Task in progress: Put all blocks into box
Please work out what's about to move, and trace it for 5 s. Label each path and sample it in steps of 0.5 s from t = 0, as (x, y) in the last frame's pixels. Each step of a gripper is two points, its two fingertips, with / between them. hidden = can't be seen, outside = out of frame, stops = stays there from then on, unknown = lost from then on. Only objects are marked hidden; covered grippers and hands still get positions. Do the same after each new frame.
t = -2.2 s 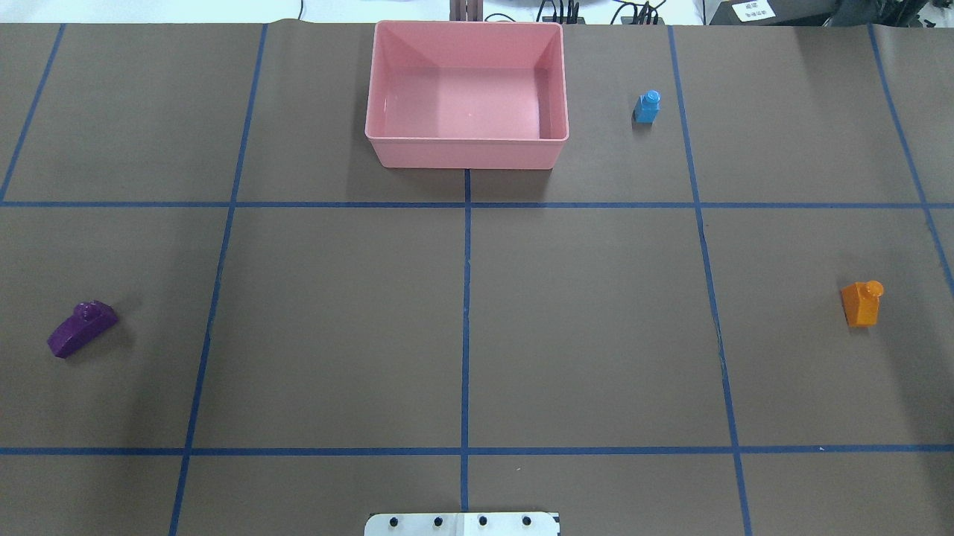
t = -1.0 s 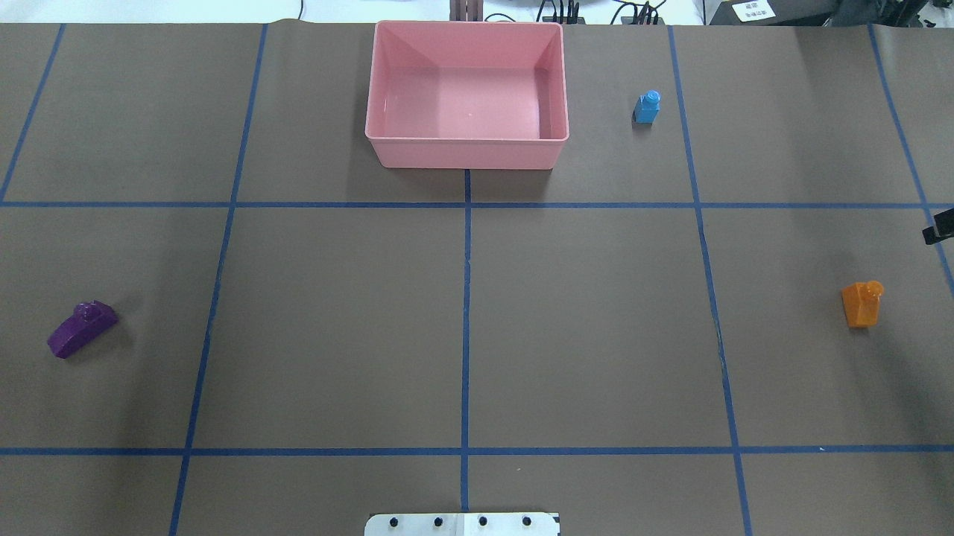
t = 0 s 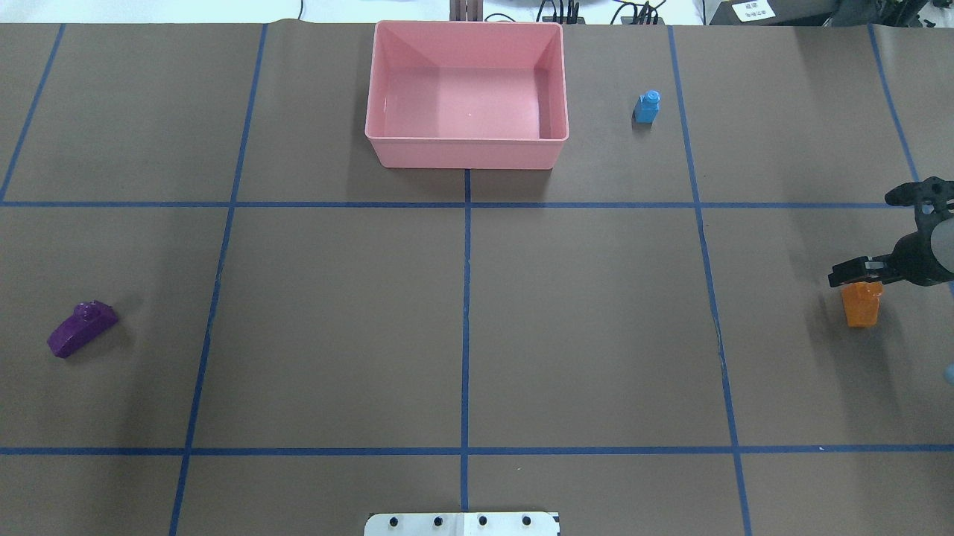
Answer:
orange block: (862, 304) (862, 304) (842, 285) (766, 211) (662, 118) (577, 69) (531, 67) (515, 92) hidden (514, 121) (514, 121)
robot's right gripper: (833, 280)/(881, 277) (837, 292)/(875, 290) (829, 282)/(847, 280) (757, 202)/(774, 201) (645, 105)/(664, 108) (559, 47)/(579, 51) (512, 73)/(532, 74) (507, 91)/(527, 91) (495, 78)/(546, 78) (527, 41)/(582, 40) (605, 34)/(666, 28)

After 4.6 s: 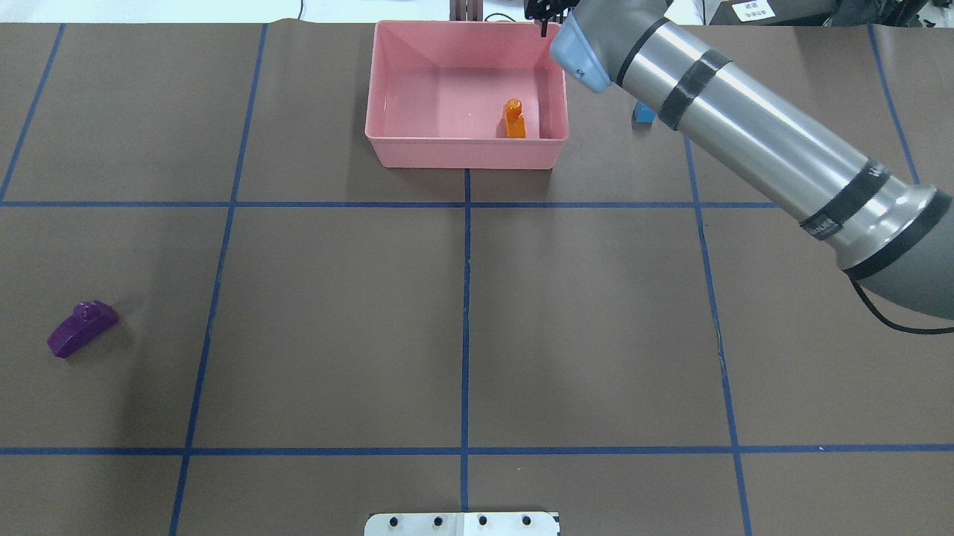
purple block: (82, 329) (82, 329) (82, 329) (82, 329) (82, 329) (83, 329) (127, 292) (219, 224) (358, 118) (421, 64) (433, 91)
robot's left gripper: outside outside/(7, 262) (25, 279)/(61, 317) (47, 309)/(78, 347) (74, 309)/(96, 337) (84, 315)/(96, 329) (112, 286)/(128, 295) (249, 191)/(270, 189) (374, 95)/(396, 85) (407, 53)/(426, 43) (411, 68)/(441, 54)
robot's right gripper: (546, 34)/(603, 31) (624, 41)/(684, 35) (686, 76)/(746, 70) (725, 90)/(783, 86) (727, 91)/(786, 86) (728, 93)/(786, 88) (726, 99)/(783, 95) (717, 101)/(771, 96) (709, 93)/(762, 88) (704, 88)/(757, 82) (693, 94)/(744, 87)

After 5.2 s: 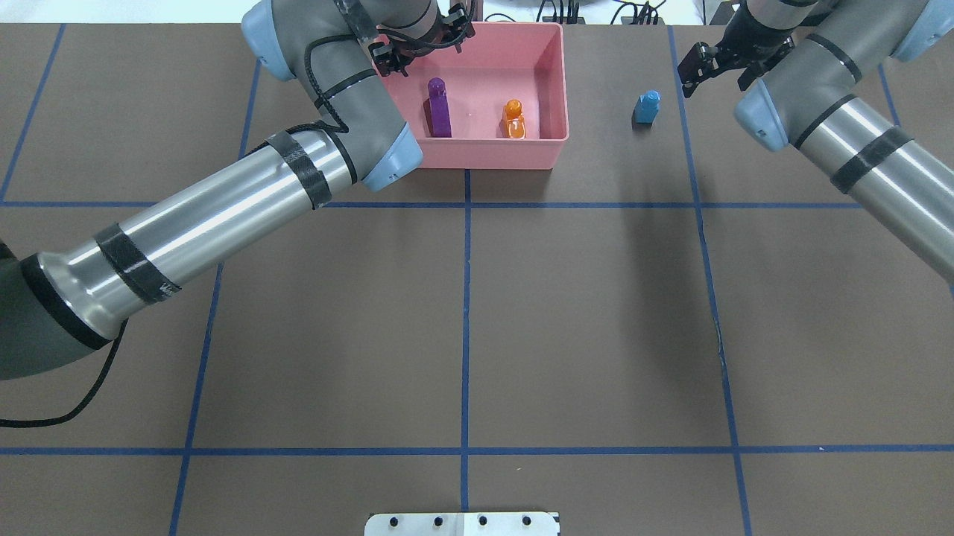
small blue block: (647, 107) (647, 107) (647, 107) (648, 102) (643, 72) (608, 37) (554, 31) (534, 61) (531, 73) stops
robot's left gripper: (406, 71)/(453, 51) (373, 90)/(425, 74) (355, 96)/(407, 82) (355, 98)/(407, 84) (358, 100)/(410, 85) (348, 108)/(400, 94) (323, 124)/(374, 111) (300, 137)/(351, 128) (266, 158)/(318, 149) (190, 217)/(244, 208) (180, 248)/(234, 242)
robot's right gripper: (685, 92)/(737, 85) (643, 82)/(694, 79) (627, 99)/(672, 97) (637, 107)/(654, 106) (632, 66)/(651, 68) (586, 14)/(604, 21) (541, 21)/(558, 30) (523, 32)/(567, 51) (550, 8)/(606, 21) (640, 23)/(699, 32) (719, 56)/(779, 65)

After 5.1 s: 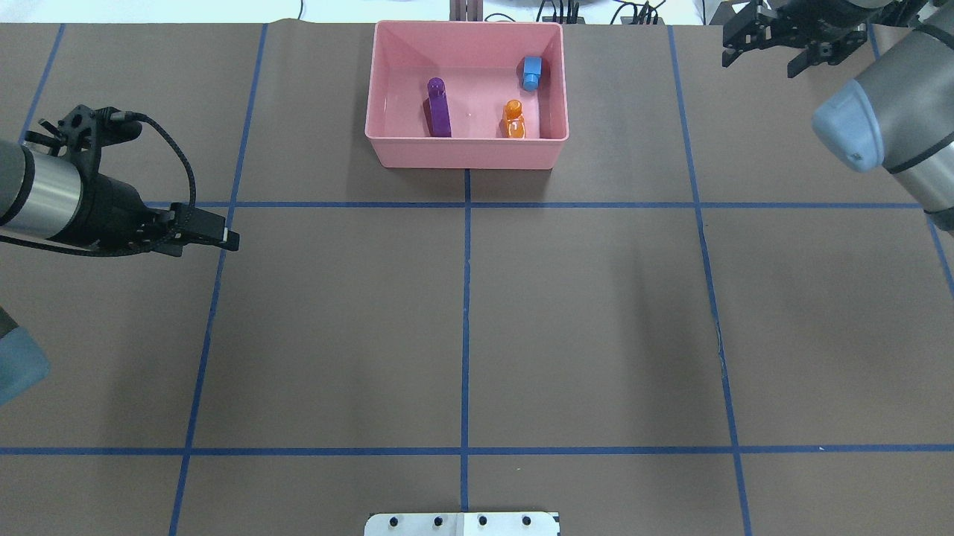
robot's left gripper: (183, 250)/(236, 244) (170, 316)/(217, 329) (82, 390)/(123, 423) (2, 460)/(36, 511) outside outside outside outside outside outside outside
robot's right gripper: (726, 61)/(786, 70) (800, 114)/(863, 119) (899, 194)/outside (922, 218)/outside stops

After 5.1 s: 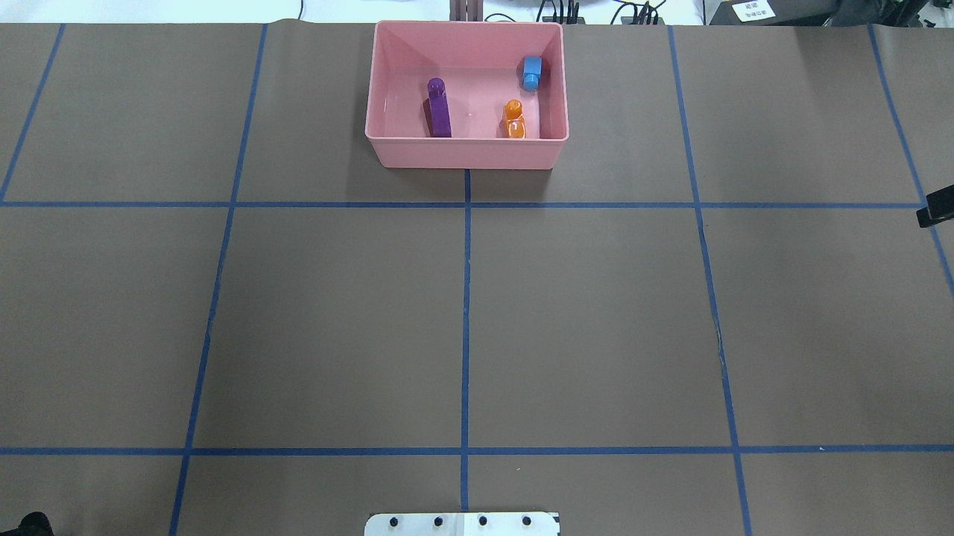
long blue block: hidden hidden (128, 479) (219, 367) (263, 294) (332, 169) (393, 59) (410, 54) (404, 118) stops
robot's left gripper: outside outside (119, 498)/(135, 512) (210, 403)/(229, 410) (277, 300)/(297, 301) (349, 176)/(369, 172) (402, 78)/(422, 71) (410, 53)/(436, 43) (377, 108)/(430, 93) (242, 172)/(293, 172) (55, 177)/(101, 200)
robot's right gripper: (923, 219)/outside (923, 219)/outside (933, 227)/outside outside outside outside outside outside outside outside outside

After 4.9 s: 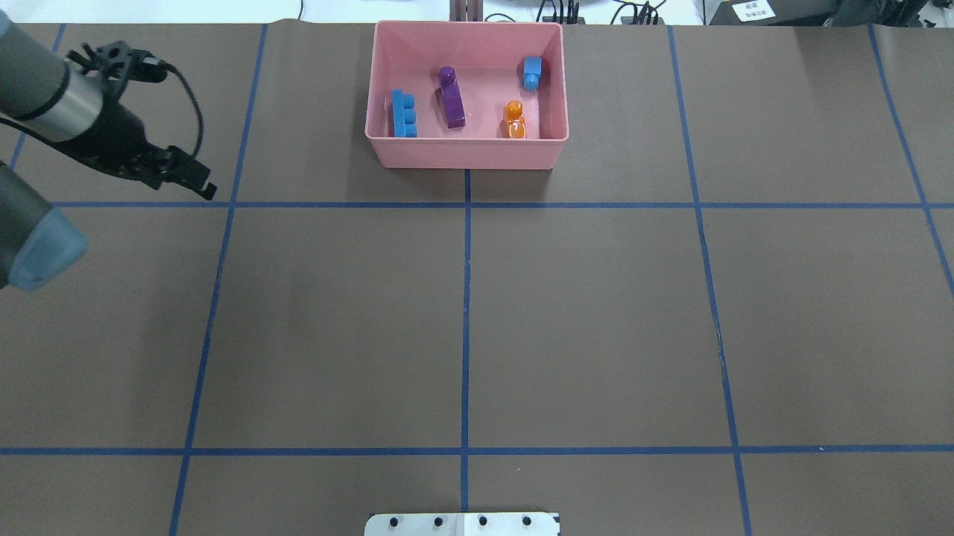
robot's left gripper: (91, 181)/(138, 199) outside outside outside outside outside outside outside outside outside outside

